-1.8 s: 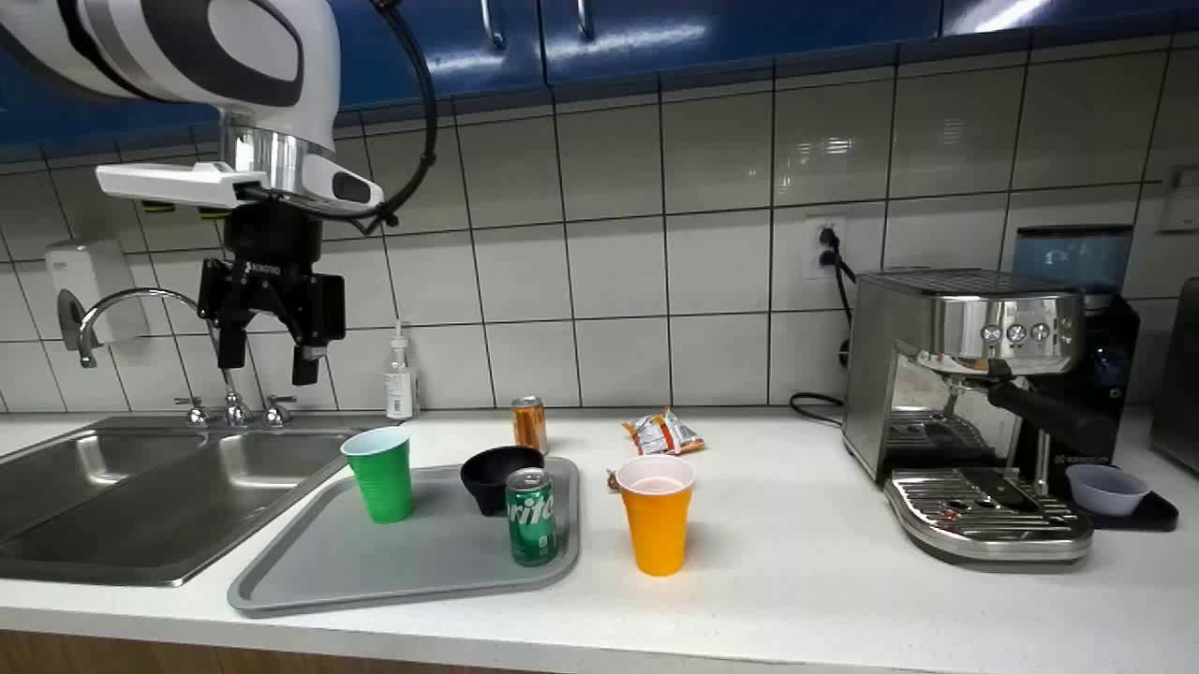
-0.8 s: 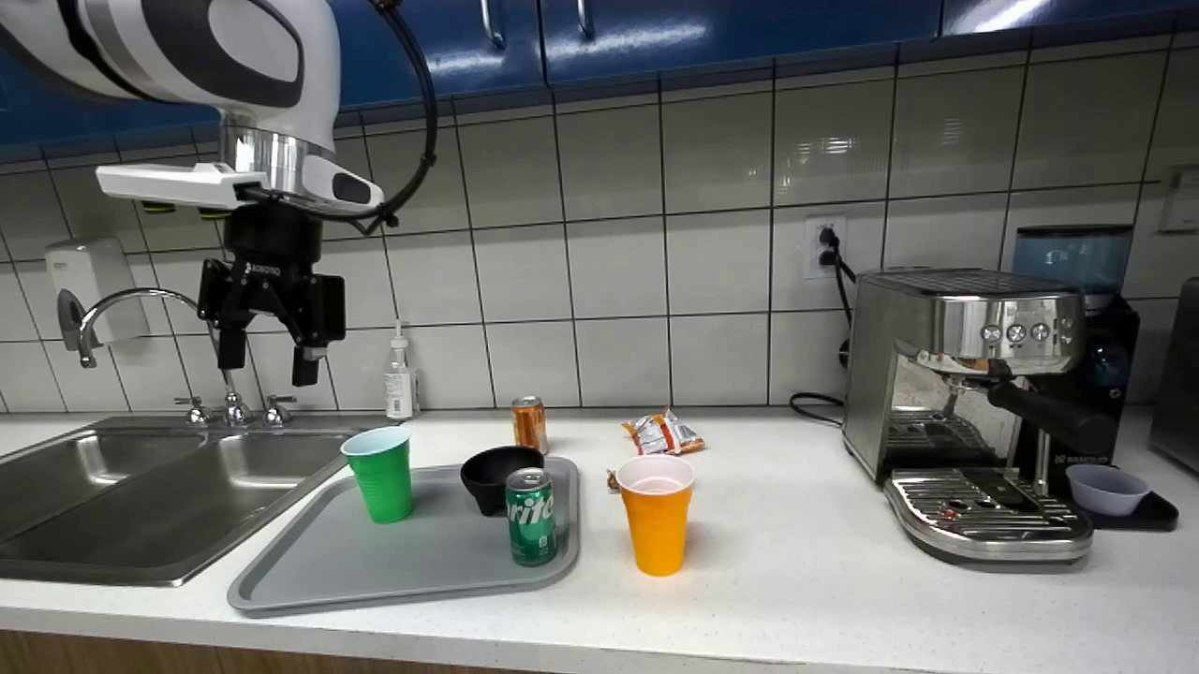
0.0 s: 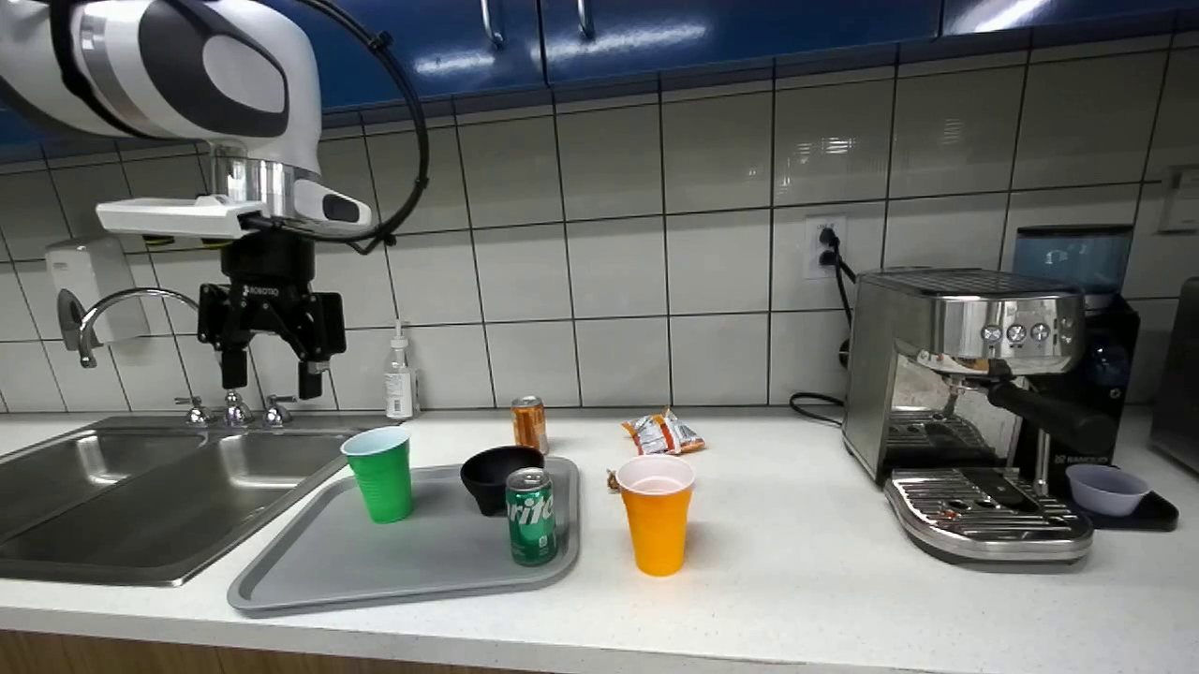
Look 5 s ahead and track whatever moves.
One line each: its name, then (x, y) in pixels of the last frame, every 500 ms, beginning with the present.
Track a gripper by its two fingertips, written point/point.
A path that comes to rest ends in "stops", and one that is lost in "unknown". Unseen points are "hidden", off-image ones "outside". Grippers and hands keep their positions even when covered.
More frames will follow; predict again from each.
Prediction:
green plastic cup: (380, 474) (380, 474) (380, 474) (380, 474) (380, 474) (380, 474) (380, 474) (380, 474) (380, 474) (385, 466) (374, 447)
gripper: (312, 396)/(239, 388) (319, 410)/(250, 406) (329, 422)/(263, 422) (347, 420)/(284, 425) (355, 419)/(296, 424) (365, 429)/(310, 435) (380, 438)/(327, 443) (388, 442)/(340, 446) (379, 447)/(360, 449) (370, 442)/(368, 442) (355, 421)/(353, 421)

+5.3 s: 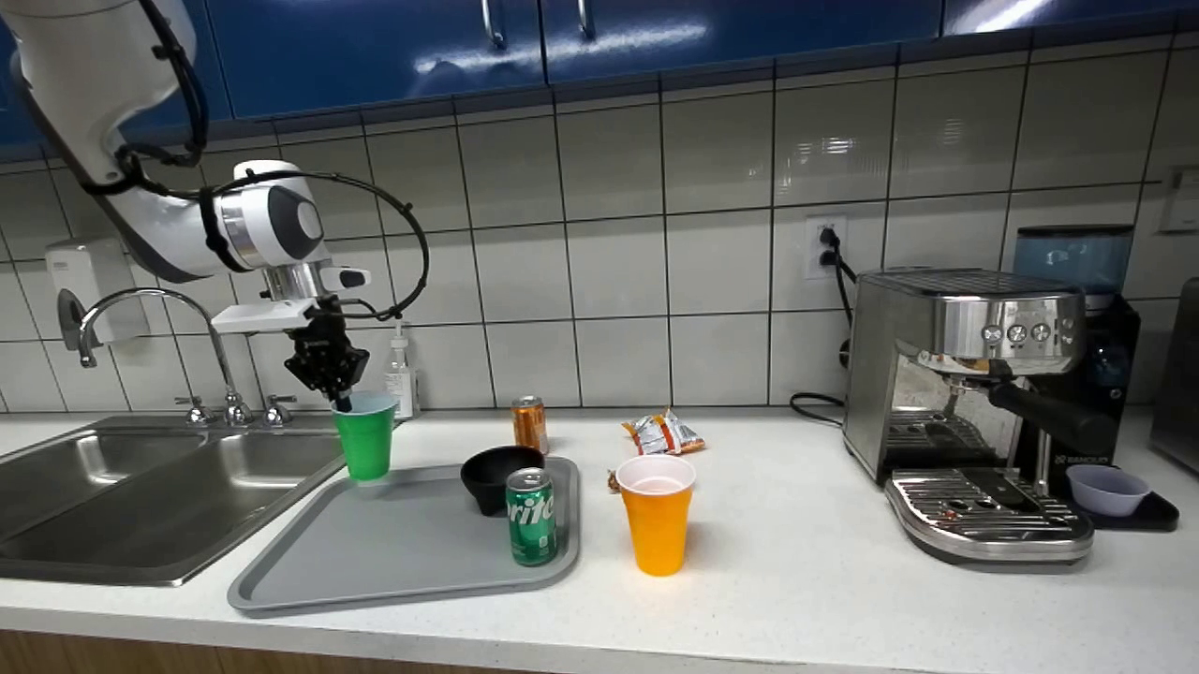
gripper: (346, 412)/(343, 412) (337, 410)/(335, 411) (347, 415)/(344, 415) (352, 403)/(350, 403) (357, 410)/(355, 410) (367, 408)/(356, 409) (378, 395)/(343, 396) (377, 378)/(333, 380) (371, 369)/(325, 371) stops

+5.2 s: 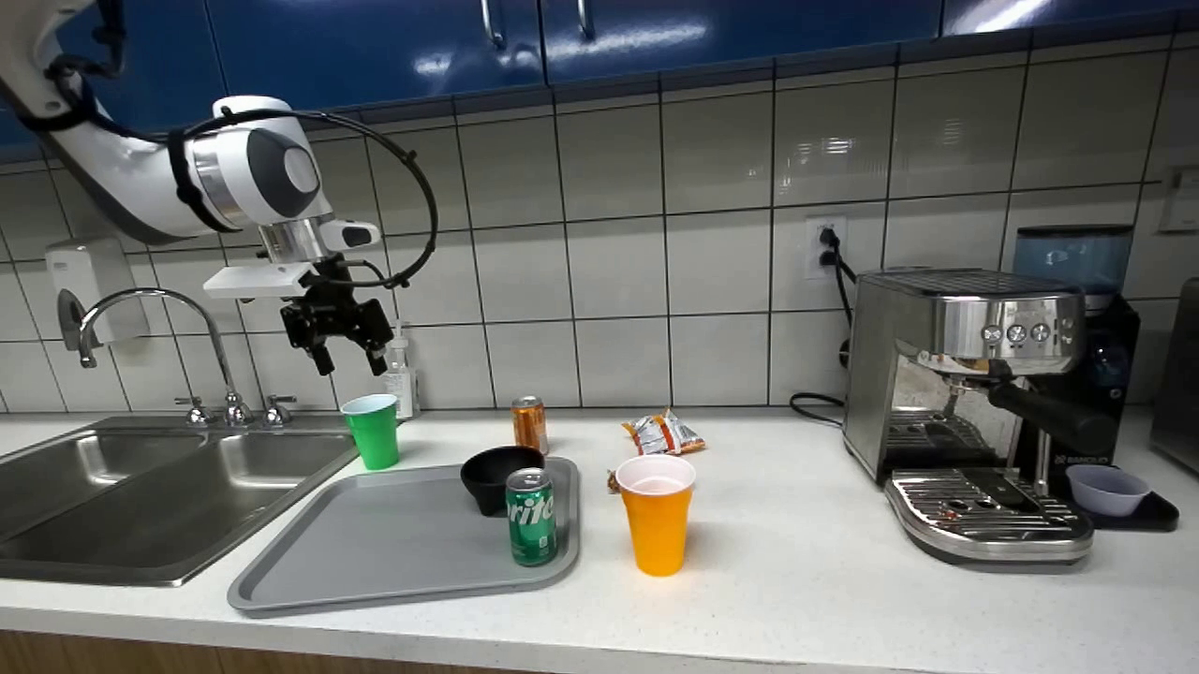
black bowl: (502, 479) (502, 479) (502, 479) (502, 479) (502, 479) (502, 479) (502, 479) (502, 479) (503, 474) (493, 464) (475, 454)
gripper: (380, 371)/(330, 373) (403, 388)/(352, 389) (435, 399)/(383, 398) (462, 420)/(409, 419) (480, 436)/(428, 435) (490, 451)/(439, 450) (499, 463)/(450, 462) (494, 474)/(464, 473) (479, 468)/(474, 468) (467, 459)/(463, 459) (447, 448)/(443, 448)

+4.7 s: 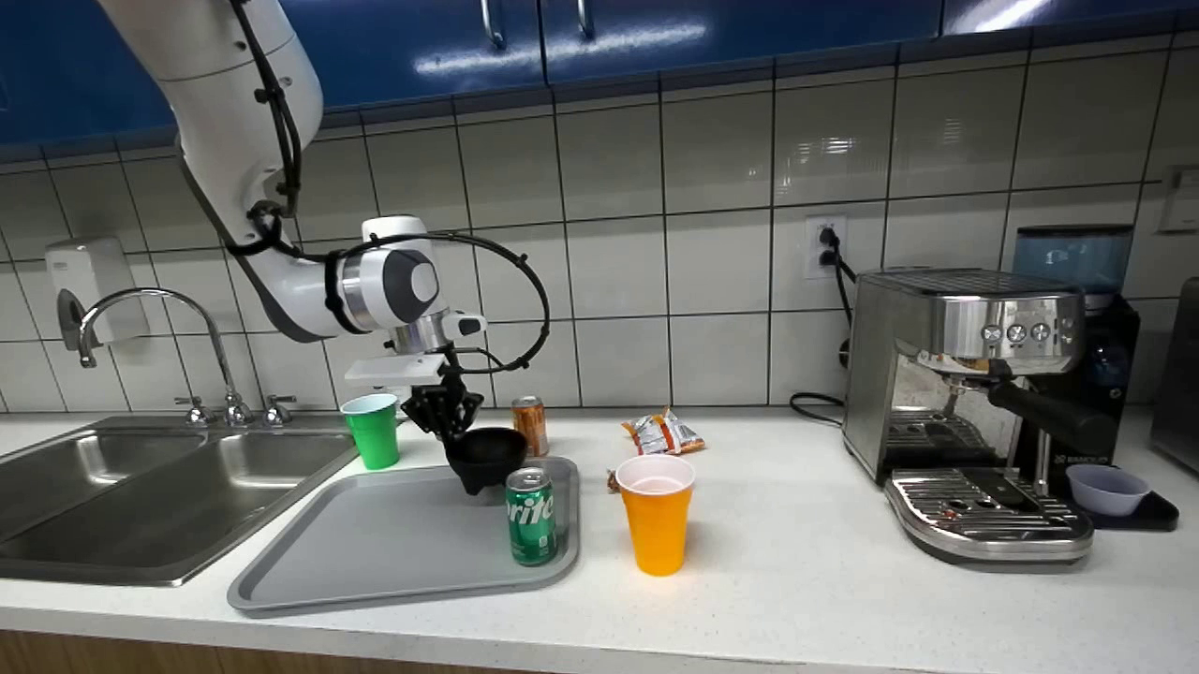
black bowl: (485, 459) (466, 449) (456, 439) (458, 434) stops
gripper: (458, 454)/(454, 454) (438, 445)/(433, 446) (428, 439)/(423, 439) (428, 433)/(424, 434) (431, 432)/(426, 433) (434, 434)/(429, 436) (440, 436)/(435, 437) (451, 426)/(427, 433) (462, 411)/(415, 423) stops

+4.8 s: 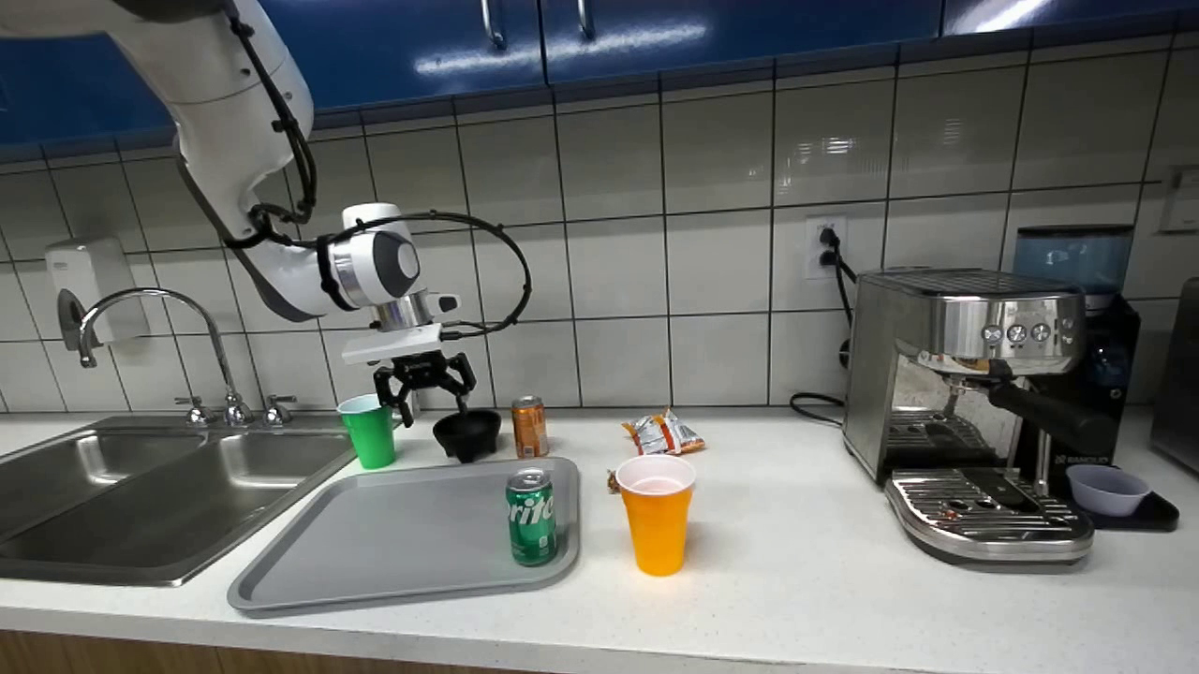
gripper: (463, 415)/(412, 426) (465, 422)/(411, 432) (480, 429)/(425, 437) (506, 431)/(450, 436) (526, 432)/(470, 435) (544, 449)/(486, 449) (552, 465)/(494, 463) (552, 481)/(494, 475) (549, 499)/(492, 490) (554, 503)/(499, 492) (556, 502)/(508, 493)

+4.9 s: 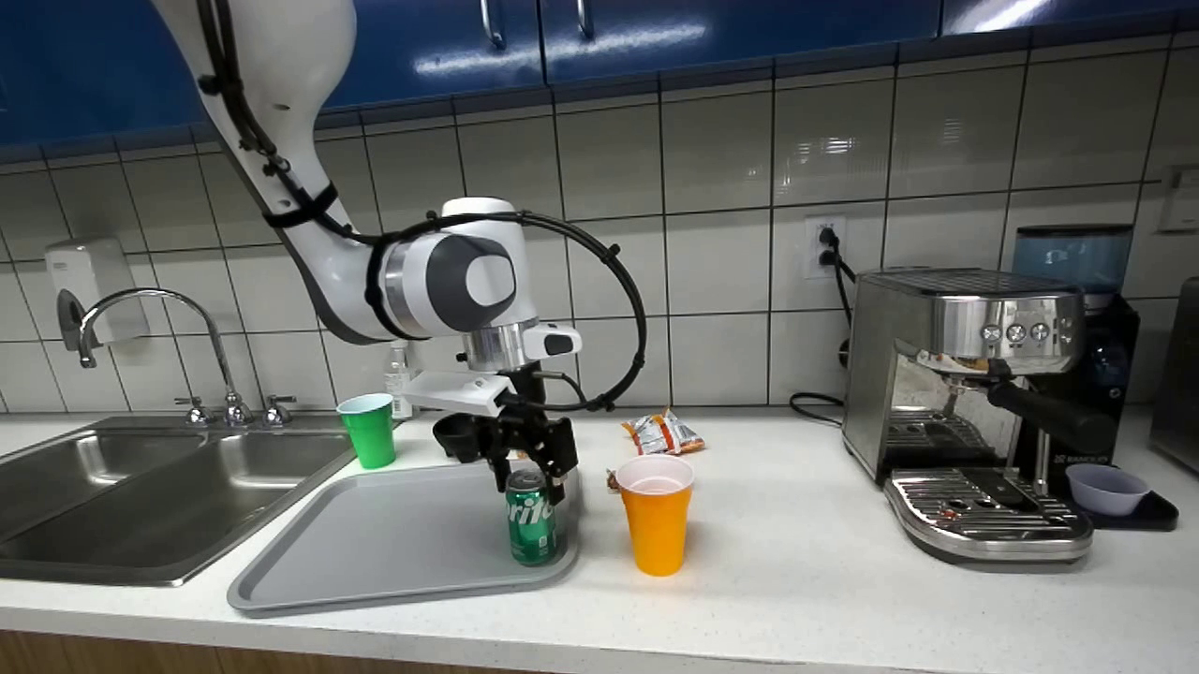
green Sprite can: (532, 517) (530, 517) (512, 507) (492, 497) (441, 487) (386, 486) (331, 487) (285, 493) (250, 500) (228, 516) (206, 532)
gripper: (557, 501)/(506, 491) (552, 503)/(515, 496) (542, 498)/(506, 492) (515, 484)/(478, 479) (465, 472)/(427, 469) (405, 466)/(366, 466) (355, 468)/(314, 470) (309, 471)/(265, 475) (274, 476)/(226, 481) (246, 488)/(195, 494) (235, 506)/(183, 513)

